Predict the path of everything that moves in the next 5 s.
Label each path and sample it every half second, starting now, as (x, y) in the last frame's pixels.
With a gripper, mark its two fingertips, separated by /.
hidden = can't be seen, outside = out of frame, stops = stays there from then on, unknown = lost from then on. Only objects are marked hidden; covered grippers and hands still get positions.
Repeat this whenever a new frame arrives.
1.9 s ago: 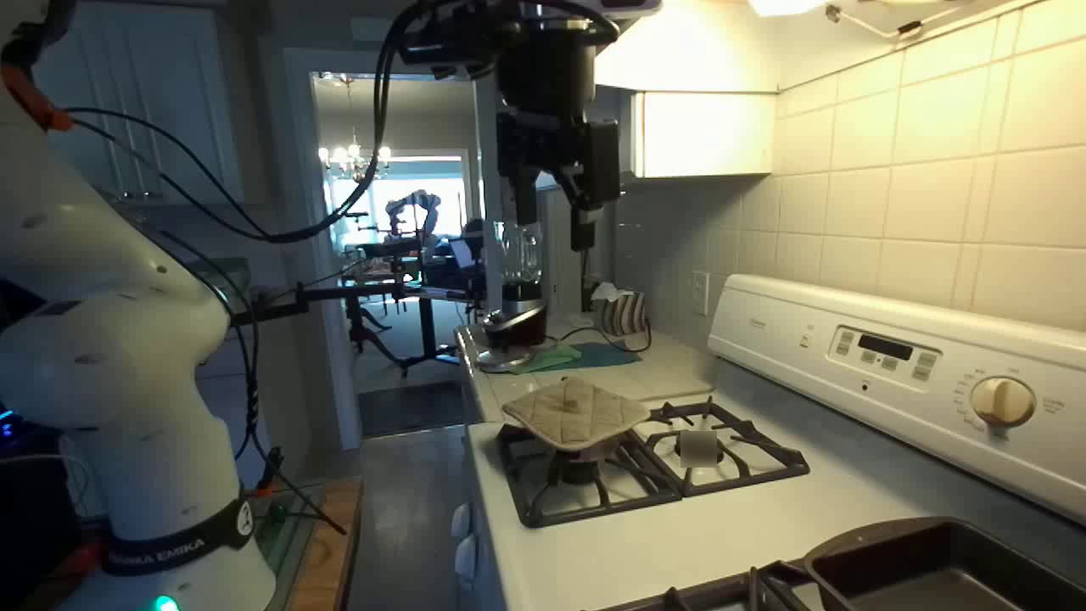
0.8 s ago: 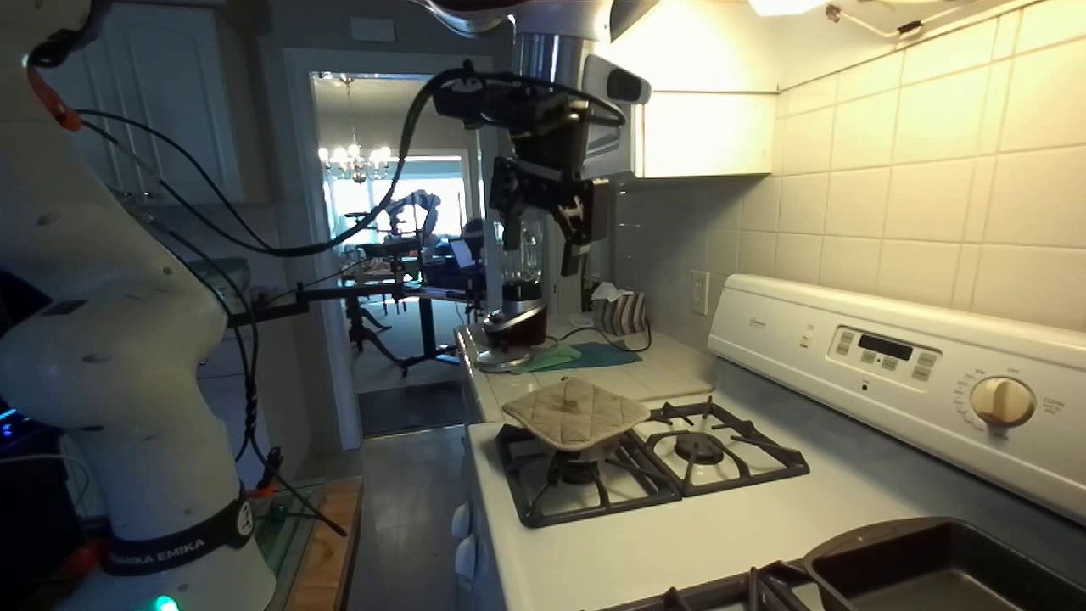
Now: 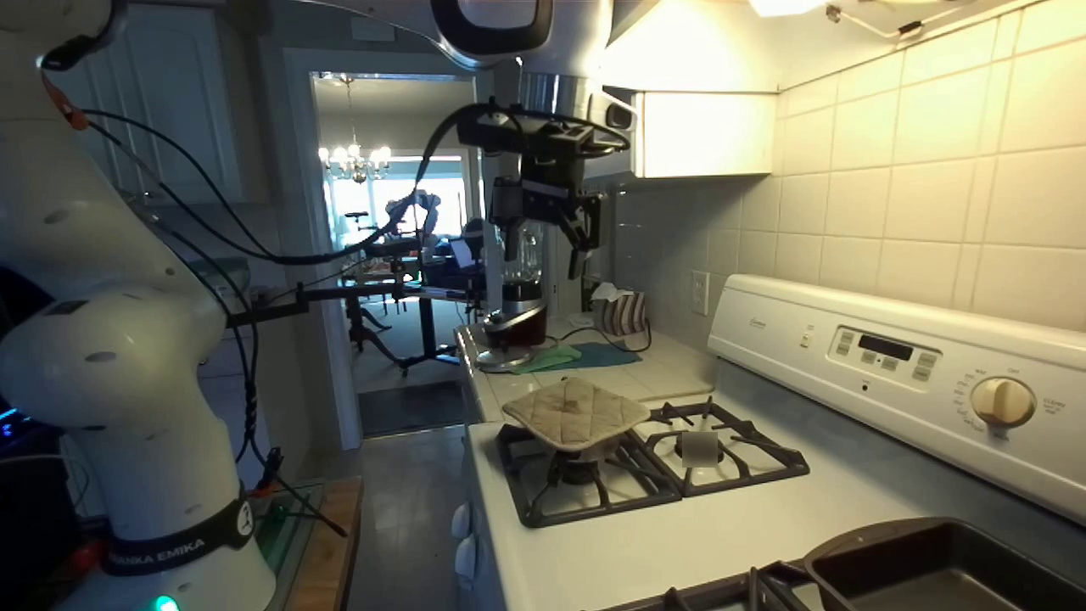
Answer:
gripper: (573, 279)/(515, 262) (574, 281)/(516, 264) (571, 308)/(518, 287) (568, 324)/(517, 301) (581, 339)/(529, 323) (588, 336)/(537, 323) (588, 335)/(537, 323) (574, 333)/(525, 323) (578, 351)/(530, 344) (588, 364)/(541, 360) (588, 372)/(541, 368)

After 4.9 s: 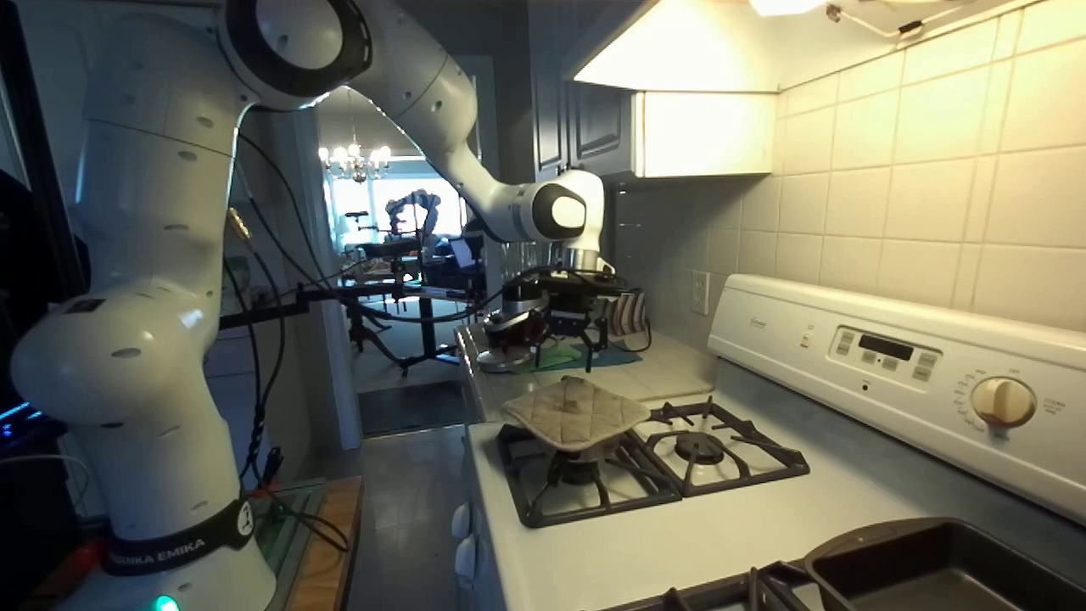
beige quilted pot holder: (575, 412) (575, 412) (576, 413) (577, 414) (577, 414) (577, 414) (577, 414) (580, 413) (586, 408) (599, 392) (614, 373)
gripper: (588, 372)/(541, 368) (594, 373)/(549, 371) (597, 381)/(556, 380) (589, 387)/(569, 387) (590, 385)/(571, 385) (588, 388)/(552, 385) (577, 394)/(560, 392) (578, 385)/(576, 385) (592, 374)/(589, 374) (601, 350)/(599, 350) (604, 324)/(602, 324)

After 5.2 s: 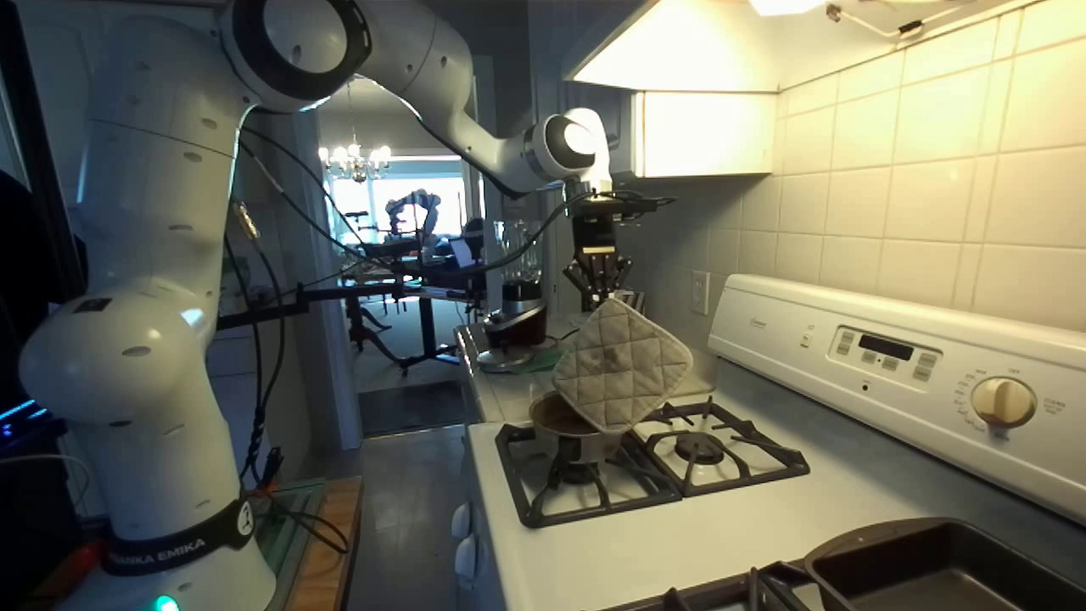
beige quilted pot holder: (619, 365) (621, 355) (610, 352) (602, 350) (601, 343) (587, 339) (577, 339) (593, 335) (600, 343) (594, 353) (572, 355)
gripper: (608, 314)/(605, 315) (603, 301)/(600, 302) (589, 302)/(587, 302) (581, 307)/(579, 307) (582, 301)/(580, 301) (572, 301)/(570, 302) (563, 308)/(562, 308) (576, 297)/(575, 298) (583, 301)/(581, 301) (569, 323)/(568, 323) (540, 321)/(539, 321)

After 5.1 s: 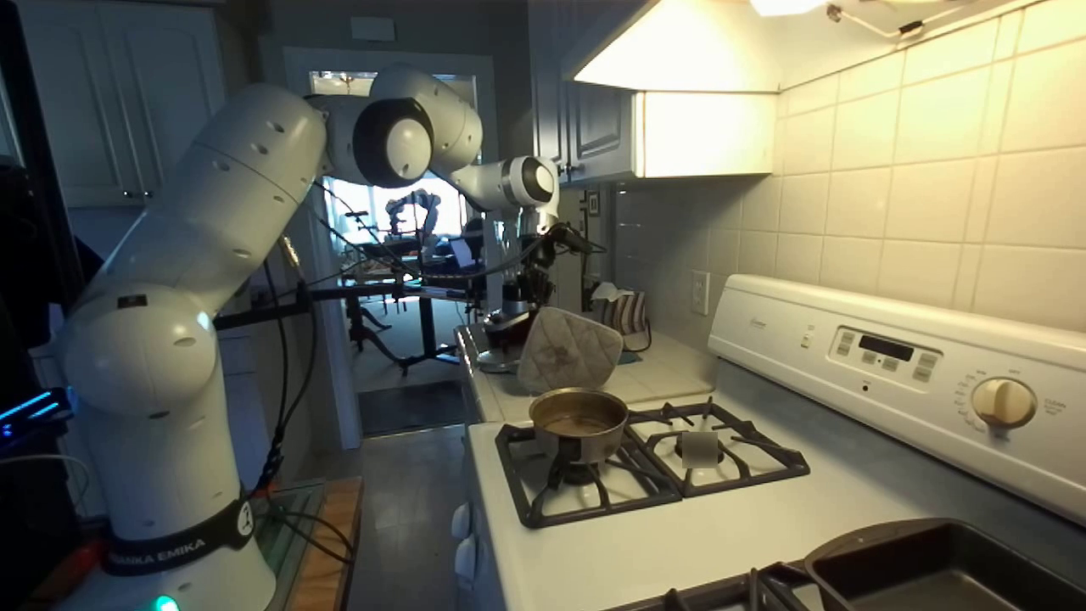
beige quilted pot holder: (568, 355) (556, 355) (555, 356) (553, 369) (548, 402) stops
gripper: (537, 321)/(536, 321) (527, 323)/(527, 323) (527, 323)/(526, 322) (536, 323)/(530, 321) (548, 324)/(532, 320) (566, 346)/(558, 346) (570, 363)/(569, 363) (562, 378)/(562, 378) (560, 382)/(560, 382) stops

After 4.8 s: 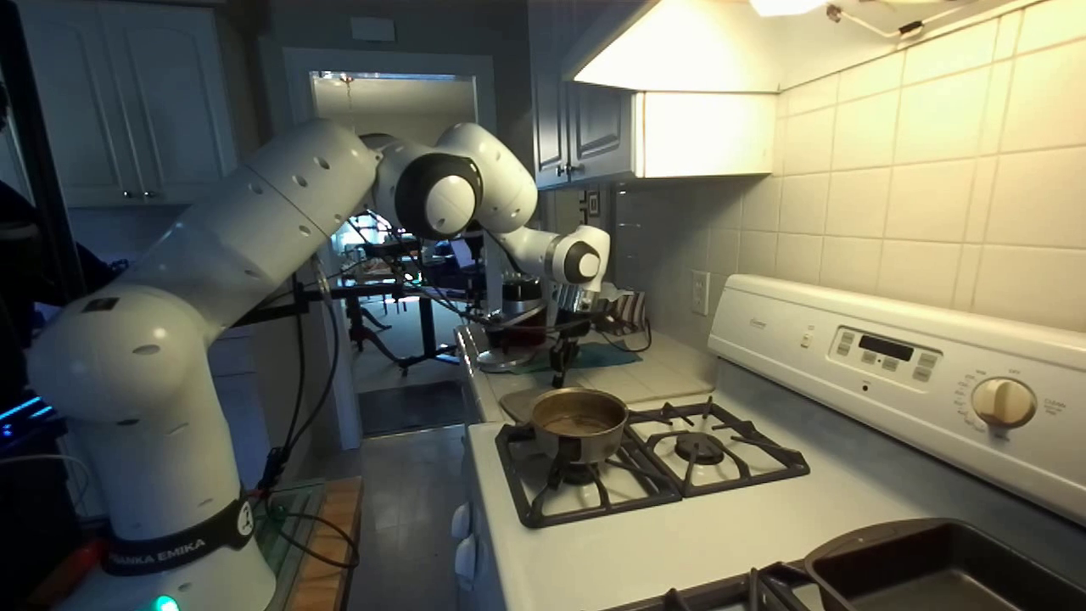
gripper: (559, 386)/(559, 386) (559, 383)/(559, 383) (558, 378)/(558, 378) (567, 379)/(567, 379) (571, 391)/(571, 391) (563, 388)/(563, 389) (559, 385)/(559, 385) (561, 382)/(561, 382) (565, 379)/(564, 379) (571, 377)/(571, 377) (579, 376)/(578, 376)

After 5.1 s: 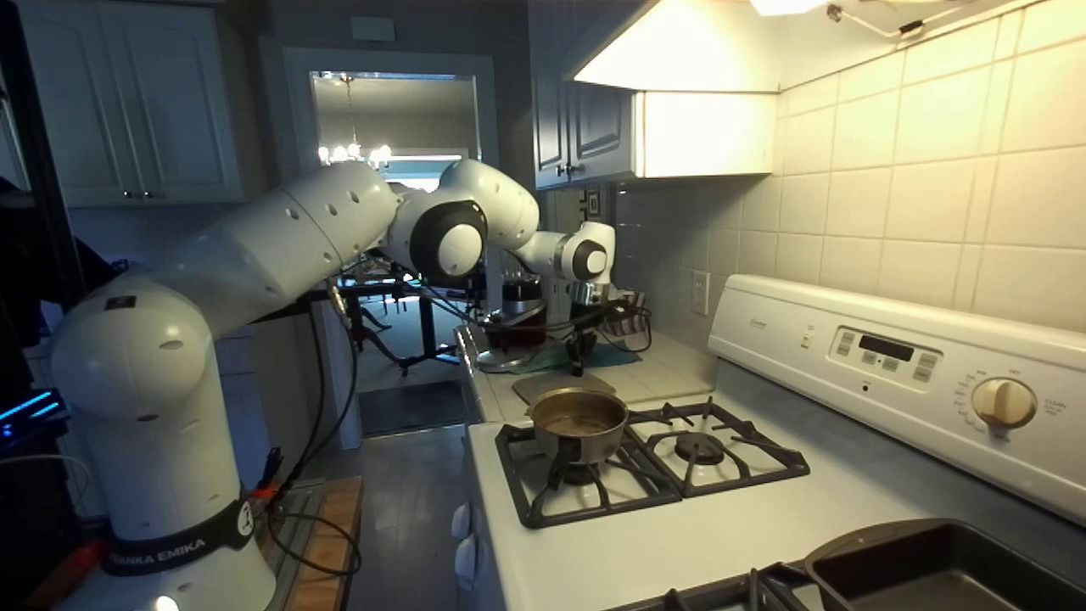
gripper: (580, 374)/(579, 375) (596, 341)/(585, 345) (599, 358)/(572, 354) (598, 361)/(568, 354) (617, 361)/(580, 360) (613, 370)/(568, 364) (609, 372)/(562, 362) (626, 375)/(579, 363) (648, 392)/(605, 375) (644, 415)/(605, 395) (649, 429)/(609, 408)

